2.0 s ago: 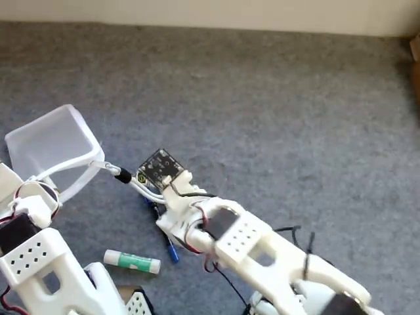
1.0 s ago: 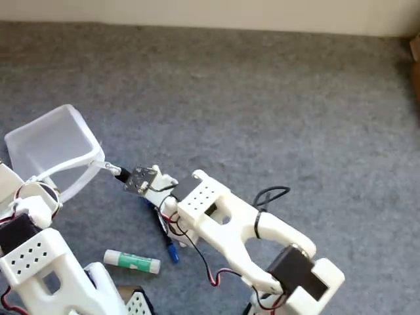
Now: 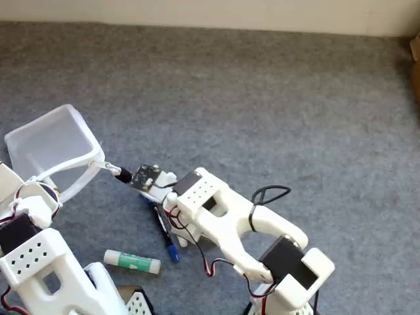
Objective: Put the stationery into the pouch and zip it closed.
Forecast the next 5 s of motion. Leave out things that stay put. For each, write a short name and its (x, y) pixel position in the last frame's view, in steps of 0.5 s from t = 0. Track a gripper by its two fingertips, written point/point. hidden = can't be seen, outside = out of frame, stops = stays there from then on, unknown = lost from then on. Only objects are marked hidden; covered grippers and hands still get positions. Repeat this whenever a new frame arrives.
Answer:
right gripper: (190, 226)/(201, 213) (203, 219)/(219, 204) (203, 217)/(219, 203) (202, 215)/(218, 200) (202, 216)/(219, 201) (203, 218)/(219, 203) (203, 217)/(217, 205) (202, 214)/(214, 205) (201, 211)/(214, 202) (202, 207)/(214, 197) (204, 201)/(217, 193)

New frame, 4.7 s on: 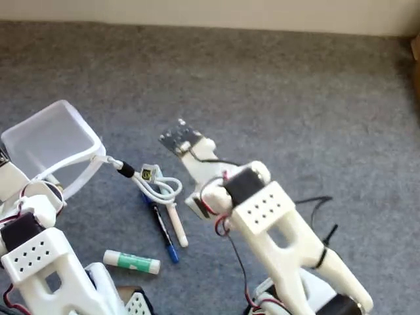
translucent white zipper pouch: (52, 150) (66, 150) (81, 150) (99, 151) (126, 155) (137, 155) (140, 152) (144, 150) stops
lilac eraser: hidden hidden hidden (220, 188) (220, 187) (220, 187) (220, 185) (219, 179) (217, 174) (198, 160) (179, 147)
left gripper: (31, 186)/(36, 184) (43, 183)/(47, 181) (54, 180)/(59, 179) (68, 177)/(73, 175) (87, 170)/(92, 170) (95, 165)/(99, 165) (98, 163)/(102, 163) (101, 163)/(106, 163) (104, 162)/(109, 162) stops
right gripper: (203, 205)/(215, 196) (206, 199)/(218, 191) (208, 194)/(222, 186) (211, 189)/(224, 181) (210, 187)/(224, 180) (210, 187)/(224, 180) (209, 185)/(224, 177) (208, 179)/(223, 171) (207, 173)/(221, 165) (187, 159)/(203, 151) (167, 145)/(185, 136)

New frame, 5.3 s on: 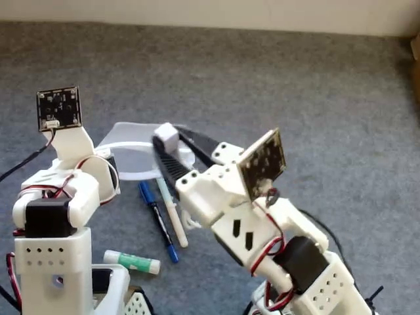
lilac eraser: (168, 138) (145, 148) (146, 155) (148, 154) (158, 156) (161, 158) (158, 162) (154, 160) (157, 164) hidden hidden
right gripper: (155, 137)/(175, 127) (133, 146)/(149, 135) (134, 153)/(148, 141) (135, 153)/(150, 139) (139, 154)/(157, 137) (142, 154)/(156, 139) (141, 155)/(151, 147) (137, 153)/(146, 145) (139, 154)/(156, 137) (141, 152)/(157, 136) (154, 142)/(170, 126)

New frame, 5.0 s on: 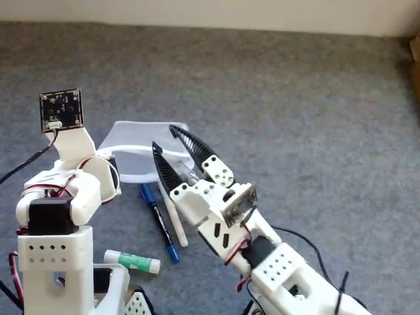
translucent white zipper pouch: (146, 152) (110, 152) (74, 153) (67, 153) (67, 153) (67, 153) (67, 153) (67, 153) (67, 153) (70, 151) (76, 150)
white pen with pale blue cap: (170, 206) (170, 206) (170, 206) (170, 206) (170, 206) (173, 205) (180, 205) (180, 205) (180, 204) (182, 200) (185, 193)
left gripper: (107, 165)/(112, 165) (74, 171)/(78, 169) (40, 177)/(45, 174) (33, 178)/(38, 175) (33, 178)/(38, 175) (33, 178)/(38, 175) (33, 178)/(38, 175) (33, 178)/(38, 175) (34, 178)/(39, 175) (37, 176)/(42, 173) (43, 174)/(48, 172)
right gripper: (154, 142)/(170, 126) (158, 156)/(175, 143) (163, 170)/(180, 161) (163, 185)/(180, 175) (162, 200)/(178, 188) (167, 203)/(183, 192) (175, 201)/(188, 192) (175, 199)/(185, 193) (175, 197)/(183, 193) (176, 192)/(184, 188) (177, 186)/(186, 182)

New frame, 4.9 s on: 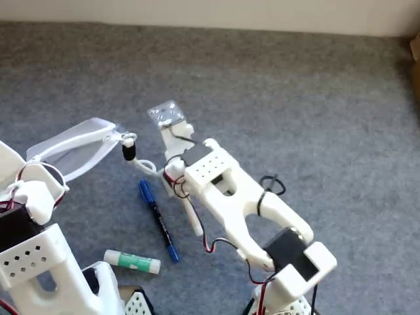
translucent white zipper pouch: (72, 150) (91, 147) (112, 146) (133, 146) (142, 150) (142, 150) (143, 150) (143, 150) (143, 151) (143, 151) (125, 148)
white pen with pale blue cap: (184, 196) (188, 180) (186, 168) (172, 164) (178, 151) (154, 136) (142, 142) (150, 155) (161, 167) (159, 162) (140, 156)
left gripper: (39, 175)/(44, 172) (58, 172)/(62, 170) (77, 169)/(82, 168) (98, 166)/(103, 165) (105, 166)/(110, 165) (105, 166)/(110, 165) (106, 166)/(111, 165) (106, 166)/(111, 165) (106, 166)/(111, 165) (106, 166)/(111, 165) (87, 166)/(92, 165)
right gripper: (177, 189)/(185, 185) (180, 172)/(190, 168) (177, 159)/(188, 155) (163, 154)/(176, 148) (171, 144)/(187, 139) (146, 131)/(165, 123) (132, 138)/(146, 129) (138, 150)/(152, 141) (145, 154)/(165, 133) (153, 162)/(173, 142) (162, 173)/(182, 154)

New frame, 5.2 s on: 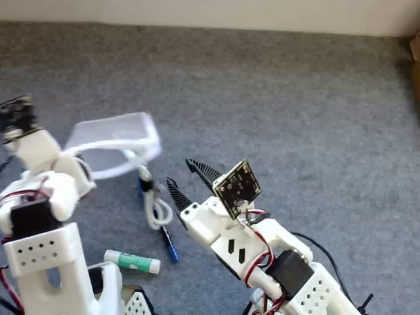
translucent white zipper pouch: (113, 146) (63, 144) (63, 144) (63, 144) (63, 144) (63, 144) (64, 144) (65, 144) (67, 144) (88, 143) (115, 141)
white pen with pale blue cap: (128, 154) (72, 142) (72, 142) (72, 142) (72, 142) (72, 142) (73, 142) (74, 142) (77, 142) (100, 144) (128, 145)
blue marker: (159, 222) (159, 222) (159, 222) (161, 222) (184, 216) (203, 210) (202, 207) (199, 204) (197, 200) (193, 194) (187, 188)
left gripper: (74, 167)/(79, 165) (31, 172)/(35, 169) (31, 172)/(35, 169) (31, 172)/(35, 169) (31, 172)/(35, 169) (31, 172)/(35, 169) (32, 172)/(36, 169) (33, 172)/(38, 169) (36, 171)/(40, 168) (56, 167)/(60, 164) (80, 161)/(85, 160)
right gripper: (167, 178)/(186, 159) (157, 195)/(177, 179) (153, 217)/(171, 201) (156, 222)/(174, 206) (179, 217)/(191, 205) (197, 210)/(204, 204) (196, 207)/(202, 201) (193, 203)/(199, 197) (189, 196)/(195, 190) (184, 188)/(191, 183) (179, 179)/(188, 175)

